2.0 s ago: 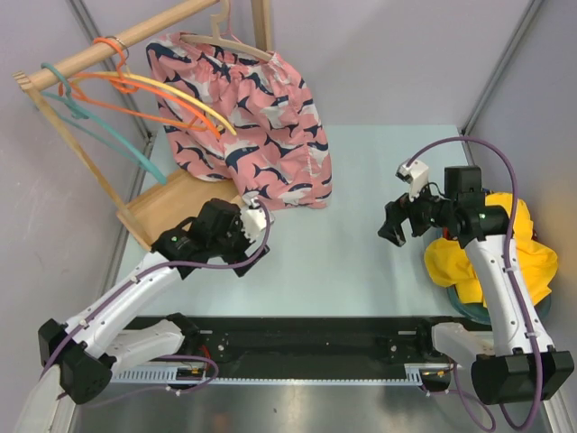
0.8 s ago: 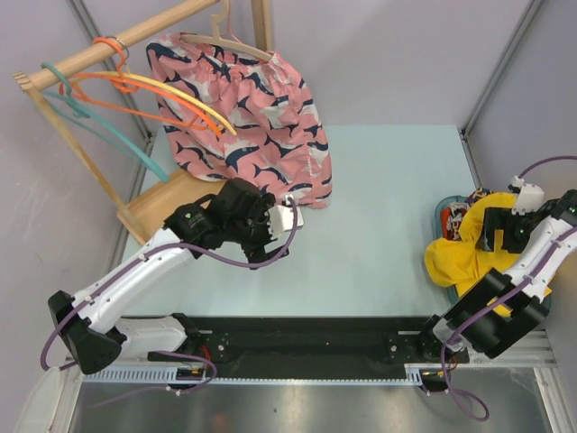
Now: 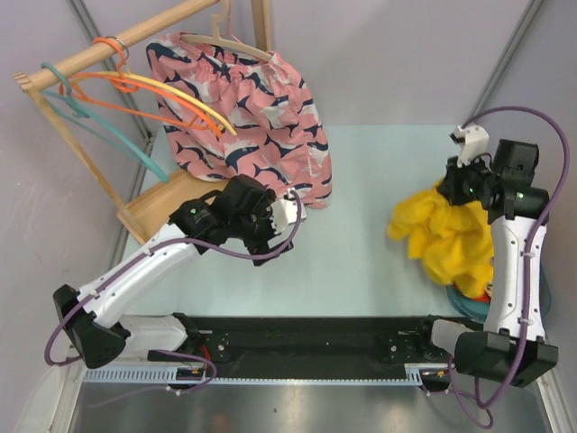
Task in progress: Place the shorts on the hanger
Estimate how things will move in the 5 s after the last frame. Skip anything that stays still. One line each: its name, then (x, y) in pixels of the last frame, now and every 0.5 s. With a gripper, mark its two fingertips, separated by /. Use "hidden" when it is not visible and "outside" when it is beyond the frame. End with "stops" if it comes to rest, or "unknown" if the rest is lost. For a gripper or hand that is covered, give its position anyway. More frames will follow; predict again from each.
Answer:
yellow shorts: (448, 237) (373, 180) (346, 227) (304, 275) (304, 275) (322, 267) (306, 304) (299, 309) stops
robot's left gripper: (266, 222)/(278, 254) (256, 199)/(275, 227) (259, 199)/(277, 228) (269, 224)/(281, 256) (337, 256)/(332, 289) (359, 241)/(359, 241) (257, 245)/(257, 257) (284, 221)/(284, 254) (309, 237)/(312, 256) (283, 219)/(283, 219) (300, 217)/(299, 247)
robot's right gripper: (440, 188)/(440, 188) (390, 127)/(390, 127) (342, 178)/(342, 178) (341, 198)/(362, 184) (374, 201)/(395, 196) (383, 196)/(404, 192) (388, 198)/(408, 194) (359, 248)/(372, 242) (368, 261)/(380, 256) (364, 274)/(372, 271) (363, 283)/(370, 280)

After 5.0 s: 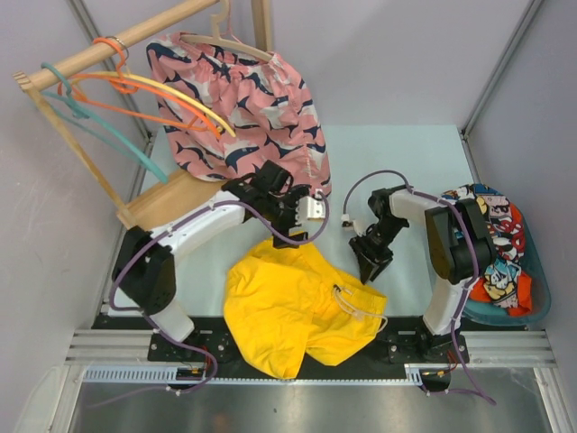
yellow shorts: (297, 306) (297, 306) (291, 307) (287, 308) (285, 304) (287, 302) (302, 292) (307, 289) (321, 239) (316, 197) (323, 235)
robot's left gripper: (300, 217)/(299, 247) (315, 252)/(306, 264) (289, 244)/(289, 244) (269, 250)/(269, 250) (266, 244)/(266, 244) (266, 239)/(265, 243) (279, 201)/(278, 226) (287, 228)/(289, 239) (300, 157)/(300, 157) (259, 173)/(259, 173) (262, 284)/(262, 284)
robot's right gripper: (363, 283)/(370, 280) (365, 281)/(373, 278) (364, 286)/(373, 280) (362, 284)/(375, 276) (356, 271)/(368, 266) (356, 277)/(356, 277) (384, 259)/(384, 259) (384, 256)/(384, 256) (406, 183)/(406, 183) (404, 164)/(404, 164) (370, 268)/(370, 268)

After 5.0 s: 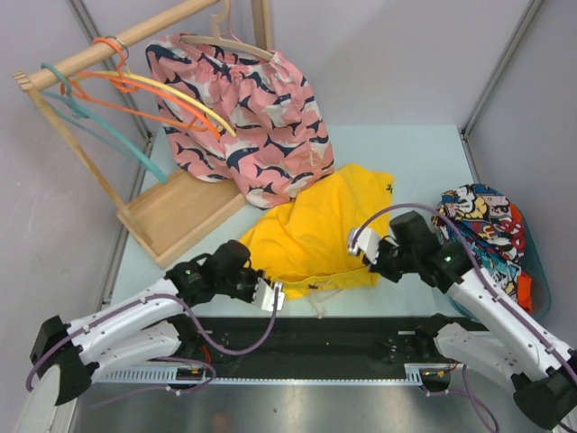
pale yellow hanger: (160, 97) (160, 97) (160, 97) (160, 97) (160, 97) (160, 97) (160, 97) (160, 95) (160, 90) (156, 84) (159, 80)
robot's left gripper: (262, 283)/(262, 283) (265, 286)/(259, 299) (261, 263)/(256, 287) (273, 225)/(270, 262) (238, 127)/(266, 168) (147, 79)/(197, 101) (118, 79)/(172, 97) (114, 80)/(169, 97) (111, 79)/(166, 96) (101, 72)/(159, 87) (97, 71)/(155, 83)
robot's right gripper: (372, 267)/(372, 267) (365, 289)/(365, 287) (367, 287)/(368, 268) (353, 269)/(361, 234) (303, 181)/(322, 156) (241, 132)/(255, 107) (227, 139)/(237, 118) (220, 135)/(226, 120) (210, 122)/(212, 117) (213, 111)/(215, 109) (223, 108)/(224, 106)

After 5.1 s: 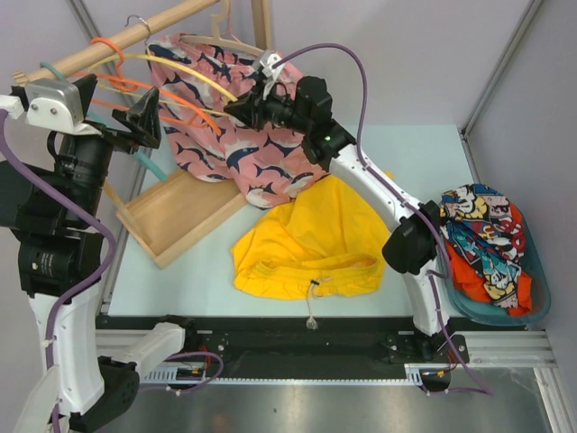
pale yellow hanger: (160, 79) (185, 75) (215, 83) (273, 119) (302, 205) (305, 246) (302, 257) (305, 259) (315, 261) (323, 257) (348, 252)
robot's left gripper: (99, 72)/(156, 84) (105, 76)/(161, 87) (135, 82)/(185, 99) (214, 120)/(245, 149) (231, 192)/(251, 227) (253, 233)/(258, 265) (255, 258)/(256, 258) (259, 254)/(259, 255) (272, 250)/(272, 251) (265, 229)/(272, 263) (258, 245)/(257, 273)
robot's right gripper: (226, 106)/(227, 104) (245, 90)/(246, 88) (270, 104)/(271, 102) (328, 139)/(329, 137) (363, 229)/(364, 226) (363, 250)/(364, 248) (354, 257)/(357, 243) (328, 258)/(336, 229) (299, 251)/(301, 239) (304, 244)/(304, 243) (344, 246)/(344, 245)

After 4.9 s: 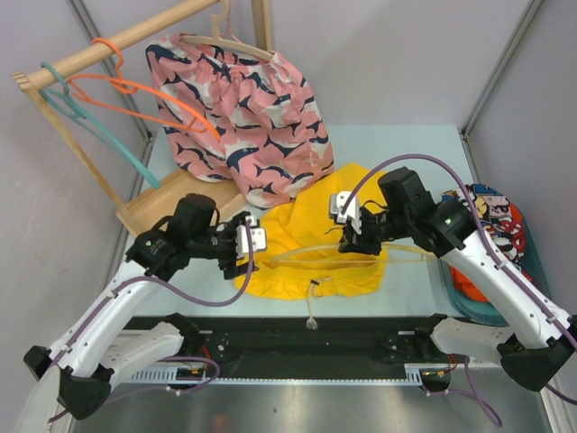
pale yellow hanger: (344, 253) (365, 250) (366, 247) (350, 259) (340, 255) (331, 256) (327, 259) (322, 259) (319, 272) (317, 281) (317, 272)
robot's left gripper: (256, 237)/(259, 268) (271, 263)/(264, 282) (266, 275)/(263, 279) (261, 285)/(261, 285) (265, 276)/(265, 276) (275, 272)/(275, 272) (260, 242)/(258, 270) (266, 266)/(266, 272) (263, 272)/(263, 275) (265, 274)/(265, 277) (256, 264)/(256, 268)
robot's right gripper: (339, 247)/(339, 245) (351, 244)/(351, 242) (350, 241)/(350, 240) (338, 254)/(338, 252) (325, 249)/(325, 248) (310, 249)/(310, 247) (309, 254)/(309, 253) (309, 255)/(308, 253) (332, 246)/(341, 218) (349, 266)/(358, 253) (370, 265)/(371, 263)

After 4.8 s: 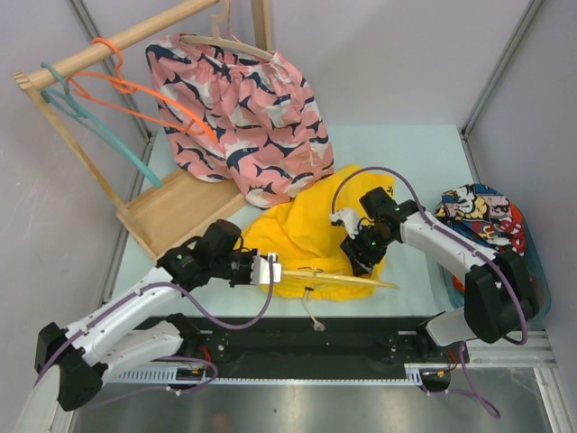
yellow shorts: (323, 239) (323, 236) (323, 233) (324, 232) (324, 232) (324, 232) (323, 231) (320, 229) (320, 229) (314, 228) (310, 217)
pale yellow hanger: (317, 276) (315, 265) (313, 254) (312, 247) (312, 245) (314, 246) (313, 246) (307, 241) (306, 242) (305, 227) (296, 199)
robot's left gripper: (263, 271)/(263, 275) (247, 255)/(247, 258) (249, 253)/(249, 256) (251, 250)/(251, 253) (250, 247)/(250, 251) (250, 248)/(250, 251) (258, 240)/(258, 244) (251, 237)/(252, 240) (255, 239)/(255, 243) (259, 215)/(262, 237) (259, 161)/(277, 188)
robot's right gripper: (355, 274)/(363, 263) (380, 254)/(380, 254) (393, 251)/(393, 251) (395, 252)/(395, 252) (395, 251)/(395, 251) (394, 253)/(394, 253) (386, 249)/(394, 239) (358, 234)/(367, 210) (315, 244)/(316, 223) (312, 222)/(312, 222) (306, 174)/(306, 174)

